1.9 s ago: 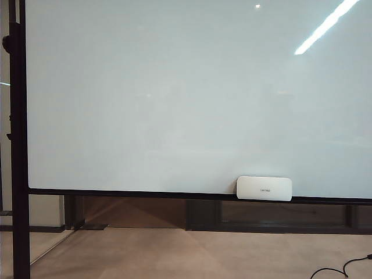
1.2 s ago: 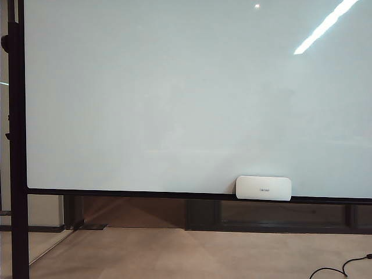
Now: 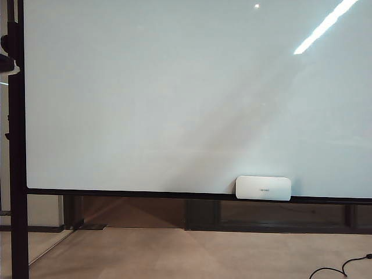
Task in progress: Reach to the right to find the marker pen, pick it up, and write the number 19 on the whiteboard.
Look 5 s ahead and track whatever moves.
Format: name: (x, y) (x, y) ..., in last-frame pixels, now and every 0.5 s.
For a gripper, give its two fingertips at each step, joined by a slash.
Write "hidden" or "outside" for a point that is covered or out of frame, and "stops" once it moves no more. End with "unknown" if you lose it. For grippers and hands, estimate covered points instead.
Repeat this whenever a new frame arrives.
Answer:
left gripper: (15, 65)/(19, 69) (8, 74)/(11, 78) (13, 58)/(17, 61) (50, 98)/(52, 101) (89, 101)/(92, 104) (90, 102)/(92, 105) (89, 104)/(91, 107) (87, 112)/(89, 115) (87, 115)/(88, 118) (87, 111)/(88, 115) (87, 110)/(88, 113)

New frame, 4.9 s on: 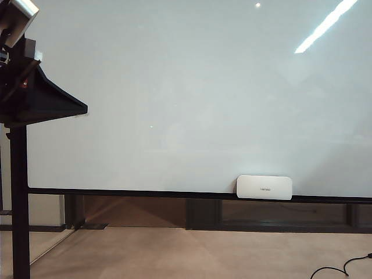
left gripper: (87, 109)/(88, 113) (86, 111)/(88, 114) (86, 111)/(87, 115) (85, 112)/(87, 115) (85, 112)/(87, 115) (86, 110)/(88, 113) (86, 109)/(88, 113) (86, 109)/(88, 113) (86, 109)/(88, 113) (88, 107)/(89, 111) (96, 100)/(99, 104)

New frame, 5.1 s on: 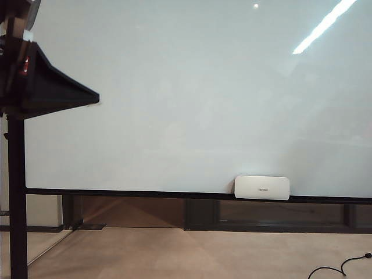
left gripper: (99, 98)/(101, 102) (104, 72)/(108, 76) (99, 31)/(103, 34) outside outside outside outside outside outside outside outside

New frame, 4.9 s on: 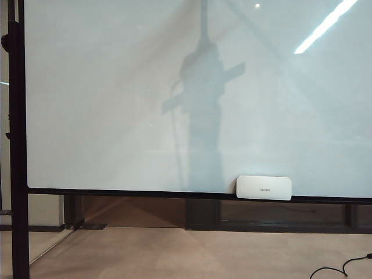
white marker pen: hidden hidden hidden (206, 45) hidden hidden hidden hidden hidden (232, 15) hidden
right gripper: outside outside outside (209, 49)/(216, 47) outside outside outside outside (236, 4)/(242, 2) (234, 19)/(240, 16) (246, 24)/(253, 22)

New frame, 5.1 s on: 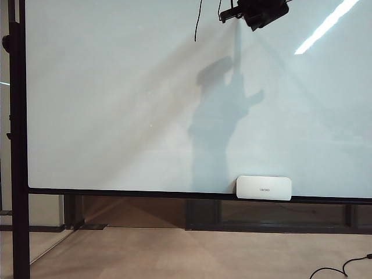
right gripper: (250, 24)/(256, 21) outside outside (248, 10)/(254, 8) (250, 49)/(256, 46) (246, 57)/(253, 54) (239, 59)/(246, 56) (241, 25)/(248, 23) outside outside outside

